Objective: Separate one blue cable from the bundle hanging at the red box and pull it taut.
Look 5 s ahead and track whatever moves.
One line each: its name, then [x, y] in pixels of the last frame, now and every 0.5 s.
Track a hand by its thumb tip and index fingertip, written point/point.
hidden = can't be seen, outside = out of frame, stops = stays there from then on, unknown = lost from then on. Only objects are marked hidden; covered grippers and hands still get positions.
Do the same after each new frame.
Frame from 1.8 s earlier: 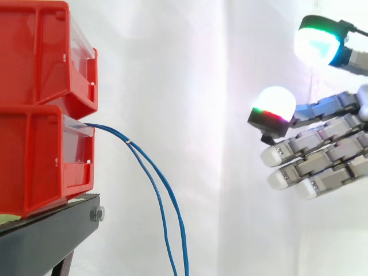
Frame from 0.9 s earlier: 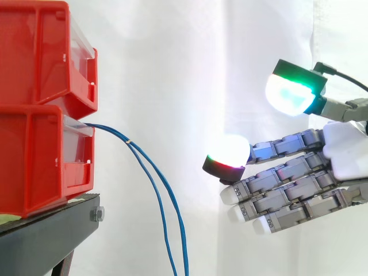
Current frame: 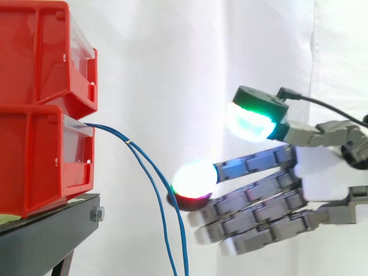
blue cable with tape marker: [156, 185] [156, 185] [156, 185] [160, 179] [177, 166] [199, 149] [226, 128] [224, 130] [225, 130] stops
plain blue cable: [165, 181] [165, 181] [165, 181] [167, 177] [183, 165] [204, 147] [231, 121] [226, 127] [227, 128] [228, 129] [230, 131]
plain blue cable: [164, 182] [164, 182] [164, 182] [166, 178] [181, 166] [203, 148] [230, 122] [225, 127] [225, 129] [226, 130] [228, 130]
five-fingered robot hand: [237, 123]/[186, 181] [209, 129]/[153, 187] [192, 133]/[134, 193] [184, 116]/[125, 177] [180, 106]/[137, 159] [179, 95]/[153, 137] [186, 71]/[168, 108] [190, 86]/[178, 116] [197, 101]/[183, 118] [198, 90]/[187, 120] [192, 94]/[188, 121]

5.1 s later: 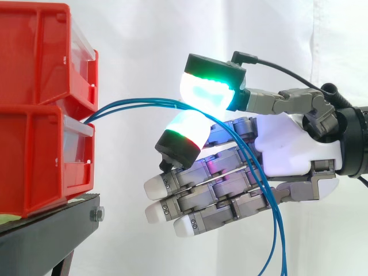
blue cable with tape marker: [227, 129] [227, 129] [231, 127] [233, 126] [231, 124] [232, 124] [231, 125] [228, 132] [225, 139] [222, 144] [221, 144]
plain blue cable: [231, 131] [229, 131] [232, 126] [235, 126] [233, 124] [236, 126] [234, 127] [231, 134] [227, 141] [225, 146] [223, 146]
plain blue cable: [229, 130] [227, 131] [231, 127] [233, 126] [232, 125] [232, 126] [223, 134] [202, 144] [180, 154] [167, 161] [166, 162]
five-fingered robot hand: [191, 97]/[189, 121] [196, 97]/[189, 121] [201, 91]/[193, 117] [193, 89]/[194, 117] [196, 91]/[197, 118] [202, 93]/[198, 118] [212, 100]/[200, 120] [206, 104]/[203, 131] [201, 107]/[205, 141] [198, 111]/[207, 147] [199, 117]/[206, 148]

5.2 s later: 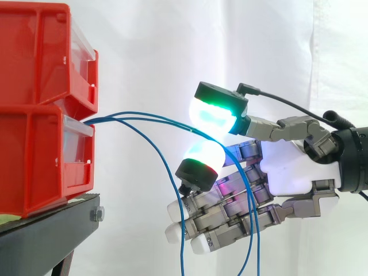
plain blue cable: [223, 146] [227, 145] [223, 144] [225, 144] [227, 144] [229, 144] [226, 143] [222, 142] [223, 142] [226, 143] [210, 152]
five-fingered robot hand: [200, 119]/[206, 149] [201, 123]/[207, 148] [204, 124]/[207, 148] [203, 123]/[208, 148] [202, 122]/[209, 148] [201, 121]/[209, 147] [200, 115]/[208, 147] [199, 109]/[207, 147] [200, 114]/[208, 147] [202, 121]/[209, 148] [200, 119]/[208, 147]

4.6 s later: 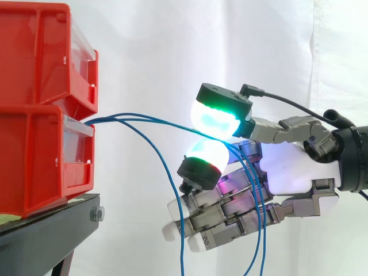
blue cable with tape marker: [223, 144] [222, 143] [220, 142] [222, 143] [224, 143] [226, 144] [229, 143] [230, 139] [231, 136] stops
plain blue cable: [227, 143] [206, 154] [185, 166] [179, 169] [178, 170] stops
five-fingered robot hand: [202, 122]/[209, 148] [199, 118]/[208, 147] [197, 114]/[207, 146] [198, 115]/[207, 147] [199, 119]/[208, 147] [200, 121]/[210, 147] [200, 121]/[211, 146] [200, 118]/[214, 143] [200, 116]/[217, 141] stops

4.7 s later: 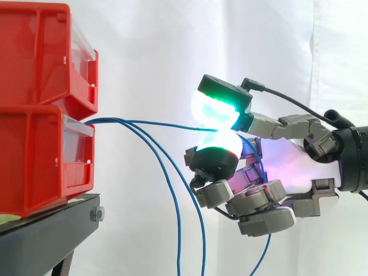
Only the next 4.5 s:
blue cable with tape marker: [233, 133] [231, 137] [230, 140] [229, 142] [227, 139] [227, 137] [227, 139] [227, 141] stops
five-fingered robot hand: [201, 113]/[221, 138] [201, 116]/[218, 141] [201, 119]/[215, 145] [200, 121]/[212, 146] [197, 117]/[210, 143] [195, 115]/[209, 141] [195, 118]/[209, 143] [195, 121]/[209, 145] stops

